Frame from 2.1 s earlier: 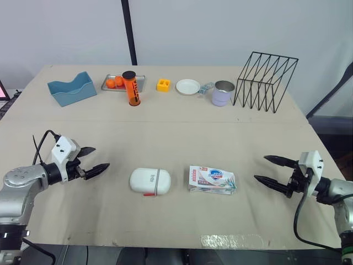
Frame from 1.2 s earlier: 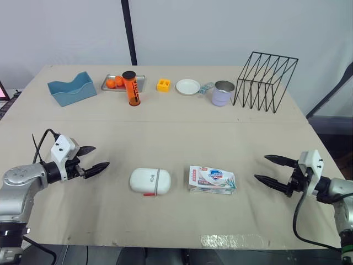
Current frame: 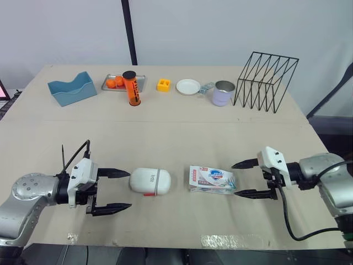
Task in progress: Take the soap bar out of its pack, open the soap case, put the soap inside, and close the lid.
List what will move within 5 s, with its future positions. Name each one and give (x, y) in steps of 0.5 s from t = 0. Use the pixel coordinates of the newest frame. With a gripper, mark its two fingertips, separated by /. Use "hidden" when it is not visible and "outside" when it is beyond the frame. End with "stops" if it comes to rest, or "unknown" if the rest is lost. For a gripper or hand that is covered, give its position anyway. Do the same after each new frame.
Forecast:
printed cardboard soap pack: (212, 180) (212, 180) (212, 180) (212, 180) (212, 180) (212, 180) (213, 179) (214, 177) (217, 177) (234, 171) (250, 158)
left gripper: (131, 174)/(132, 205) (132, 173)/(134, 203) (133, 173)/(135, 202) (133, 172)/(136, 202) (133, 171)/(135, 200) (132, 171)/(135, 199) (132, 170)/(135, 199) (133, 169)/(135, 198) (133, 169)/(136, 198) (132, 168)/(134, 196) (132, 167)/(135, 195)
right gripper: (231, 167)/(234, 193) (228, 171)/(230, 197) (228, 171)/(228, 195) (230, 172)/(227, 190) (230, 172)/(227, 190) (230, 172)/(227, 190) (231, 169)/(228, 188) (233, 164)/(231, 183) (233, 160)/(234, 180) (249, 156)/(249, 174) (270, 157)/(264, 169)

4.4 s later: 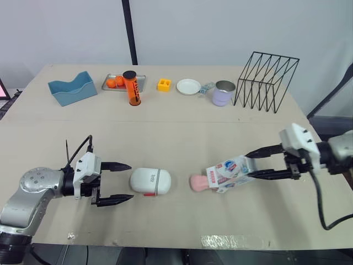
printed cardboard soap pack: (231, 173) (247, 161) (263, 148) (266, 146) stops
left gripper: (132, 168)/(134, 196) (132, 167)/(135, 195) (133, 167)/(135, 194) (132, 167)/(135, 194) (132, 165)/(135, 192) (135, 165)/(136, 192) (139, 165)/(137, 193) (142, 166)/(138, 193) (144, 168)/(140, 194) (144, 167)/(142, 193) (146, 164)/(144, 190)
right gripper: (245, 156)/(247, 174) (265, 156)/(261, 170) (286, 157)/(275, 165) (285, 154)/(274, 161) (246, 146)/(242, 169) (238, 152)/(236, 179) (237, 162)/(237, 190) (236, 172)/(238, 202) (235, 170)/(237, 200) (234, 170)/(236, 200) (230, 165)/(231, 193)

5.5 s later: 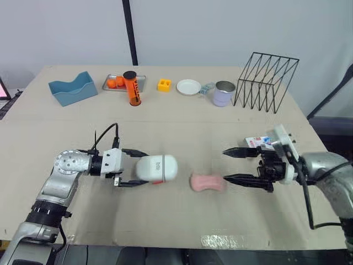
white soap case body with red strap: (151, 168) (165, 158) (169, 163) (168, 163) (169, 164) (168, 163) (168, 163) (168, 164) (168, 163) (165, 164) (156, 166)
white soap case lid: (171, 167) (187, 156) (190, 161) (190, 162) (191, 163) (195, 165) (218, 167) (242, 170) (241, 171) (237, 172) (237, 171)
gray slotted soap tray: hidden hidden hidden hidden hidden (171, 164) (171, 164) (170, 164) (171, 164) (168, 164) (161, 167)
left gripper: (149, 156)/(149, 182) (162, 145)/(164, 173) (166, 149)/(168, 177) (166, 150)/(168, 177) (167, 150)/(168, 178) (164, 150)/(167, 177) (163, 151)/(166, 177) (161, 152)/(165, 178) (161, 151)/(165, 178) (159, 151)/(161, 177) (152, 153)/(150, 178)
right gripper: (222, 153)/(222, 177) (193, 157)/(186, 166) (188, 161)/(181, 162) (188, 163)/(184, 161) (188, 163)/(185, 161) (192, 165)/(190, 163) (217, 163)/(214, 168) (241, 162)/(237, 173) (244, 154)/(238, 169) (236, 151)/(231, 171) (221, 157)/(221, 183)

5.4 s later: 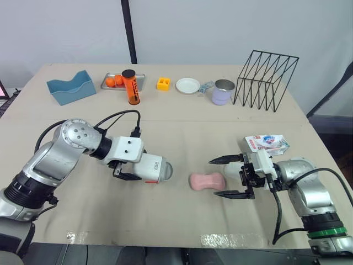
pink soap bar: (207, 182) (207, 182) (207, 182) (207, 182) (207, 182) (207, 182) (207, 182) (207, 182) (207, 182) (207, 182) (190, 173)
white soap case body with red strap: (149, 168) (143, 172) (129, 176) stops
gray slotted soap tray: (156, 169) (170, 181) (169, 184) stops
left gripper: (147, 155)/(142, 178) (141, 160)/(136, 183) (129, 163)/(123, 187) (130, 164)/(123, 189) (130, 165)/(122, 191) (126, 165)/(121, 192) (122, 163)/(122, 192) (113, 163)/(115, 192) stops
right gripper: (208, 162)/(213, 193) (207, 163)/(212, 193) (207, 163)/(212, 194) (208, 163)/(212, 194) (208, 163)/(213, 194) (207, 164)/(211, 194) (204, 167)/(207, 196) (203, 168)/(204, 195) (203, 170)/(204, 193) (202, 174)/(202, 190) (185, 166)/(185, 182)

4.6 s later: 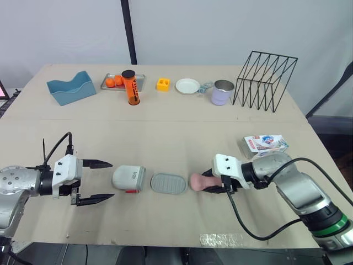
pink soap bar: (207, 182) (186, 171) (173, 176) (166, 179) stops
right gripper: (201, 175)/(202, 190) (181, 164)/(181, 180) (169, 169)/(168, 184) (163, 172)/(161, 187) (161, 173)/(159, 189) (161, 173)/(159, 194) (166, 166)/(162, 193) (194, 158)/(190, 185) (267, 167)/(257, 190) (249, 167)/(241, 190) (209, 164)/(205, 189)

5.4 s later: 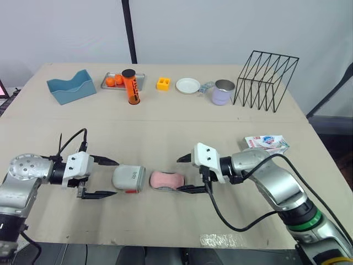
left gripper: (120, 164)/(117, 193) (125, 165)/(120, 193) (127, 165)/(121, 192) stops
right gripper: (176, 161)/(176, 188) (191, 161)/(188, 187) (233, 165)/(232, 195) (246, 166)/(244, 195) (247, 168)/(244, 197) (247, 168)/(244, 198) (240, 172)/(240, 202) (192, 166)/(193, 197) (185, 168)/(184, 195) (177, 169)/(176, 193) (172, 171)/(169, 192)

